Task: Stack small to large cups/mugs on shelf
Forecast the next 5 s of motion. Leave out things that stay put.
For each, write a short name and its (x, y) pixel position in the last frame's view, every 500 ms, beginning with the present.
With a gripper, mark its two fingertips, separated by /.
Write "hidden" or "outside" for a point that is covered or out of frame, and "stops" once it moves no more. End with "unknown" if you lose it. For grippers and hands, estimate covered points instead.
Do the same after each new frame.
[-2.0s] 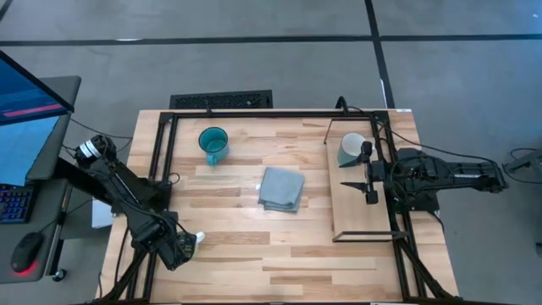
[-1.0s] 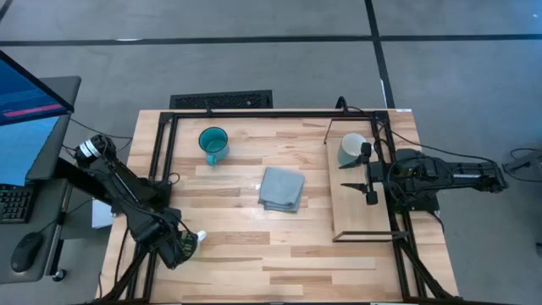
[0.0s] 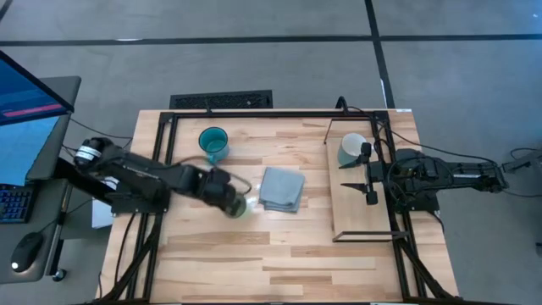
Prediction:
green mug with white handle: (238, 207) (249, 185) (261, 163) (271, 158) (281, 152) stops
robot's left gripper: (228, 199)/(228, 199) (251, 170)/(251, 170) (250, 154)/(250, 154) (265, 142)/(265, 142) (274, 143)/(274, 143) (275, 142)/(276, 145) (275, 142)/(278, 146) (272, 142)/(279, 152) (273, 119)/(280, 131) (268, 102)/(273, 120) (242, 109)/(248, 128)

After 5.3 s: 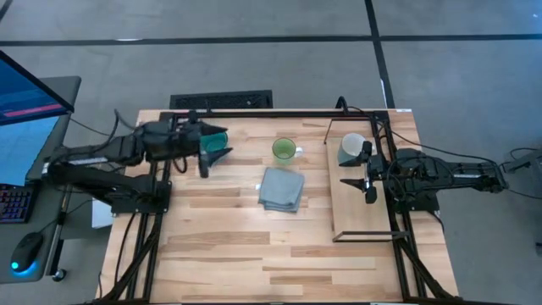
robot's left gripper: (227, 129)/(232, 147) (216, 148)/(220, 164) (217, 153)/(220, 168) stops
robot's right gripper: (340, 180)/(339, 165) (340, 179)/(339, 164) (339, 174)/(338, 160) (318, 150)/(321, 136) (300, 135)/(304, 121) (290, 138)/(293, 124) (287, 134)/(291, 122) (287, 139)/(292, 128) (288, 140)/(294, 131) stops

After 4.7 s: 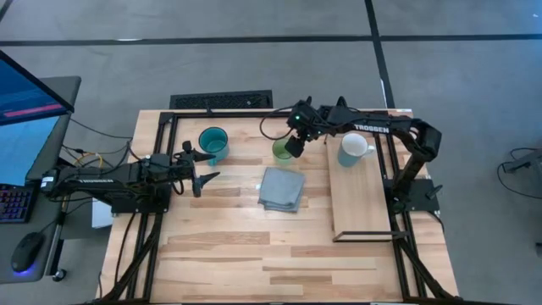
green mug with white handle: (285, 152) (285, 152) (285, 152) (285, 152) (285, 152) (286, 152) (287, 152) (288, 156) (289, 161) (290, 165) (314, 173)
robot's right gripper: (290, 142)/(296, 133) (288, 146)/(295, 137) (288, 146)/(295, 137) (288, 146)/(295, 137) (288, 146)/(294, 137) (290, 143)/(292, 140) (291, 142)/(291, 142) (290, 145)/(290, 145) (290, 147)/(290, 147) (292, 155)/(292, 155) (318, 162)/(318, 162)

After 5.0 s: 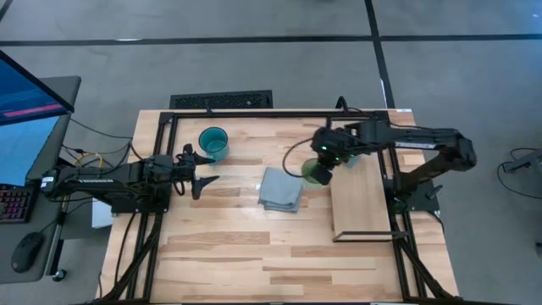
green mug with white handle: (314, 173) (336, 176) (344, 177) (352, 178) (357, 179) stops
robot's right gripper: (318, 162)/(318, 162) (341, 167)/(341, 167) (357, 169)/(357, 169) (363, 168)/(363, 168) (364, 170)/(364, 170) (362, 171)/(366, 168) (361, 171)/(367, 167) (361, 169)/(366, 166) (350, 153)/(355, 149) (330, 129)/(333, 122) (346, 131)/(348, 126)

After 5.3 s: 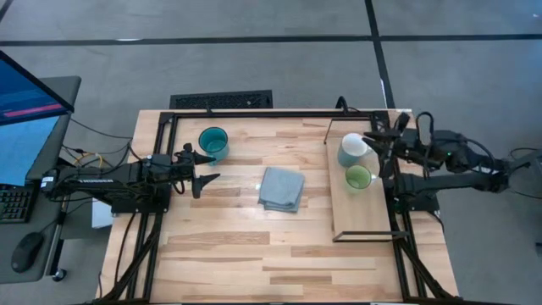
robot's left gripper: (217, 159)/(220, 174) (217, 159)/(220, 174) (216, 159)/(220, 174) (216, 160)/(220, 174) (216, 158)/(220, 173) (206, 140)/(209, 158) (202, 126)/(207, 141) (204, 121)/(209, 133) stops
robot's right gripper: (362, 138)/(364, 134) (364, 144)/(365, 140) (351, 151)/(353, 147) (343, 156)/(344, 153) stops

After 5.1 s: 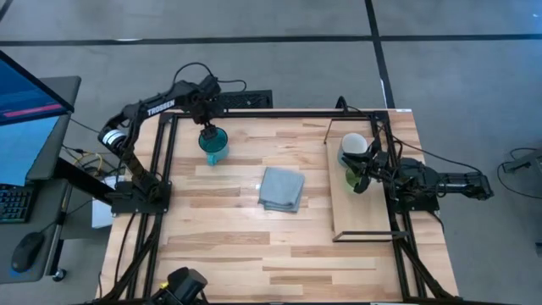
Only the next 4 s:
large teal mug: (214, 144) (214, 144) (211, 145) (219, 152) (235, 161) (246, 182) (255, 194) (263, 203) (264, 215)
robot's left gripper: (208, 123)/(212, 134) (210, 127)/(211, 137) (210, 135)/(210, 135) (213, 145)/(213, 146) (228, 150)/(229, 150) (236, 172)/(236, 172) (242, 185)/(243, 186) (250, 194)/(251, 195) (255, 210)/(255, 210)

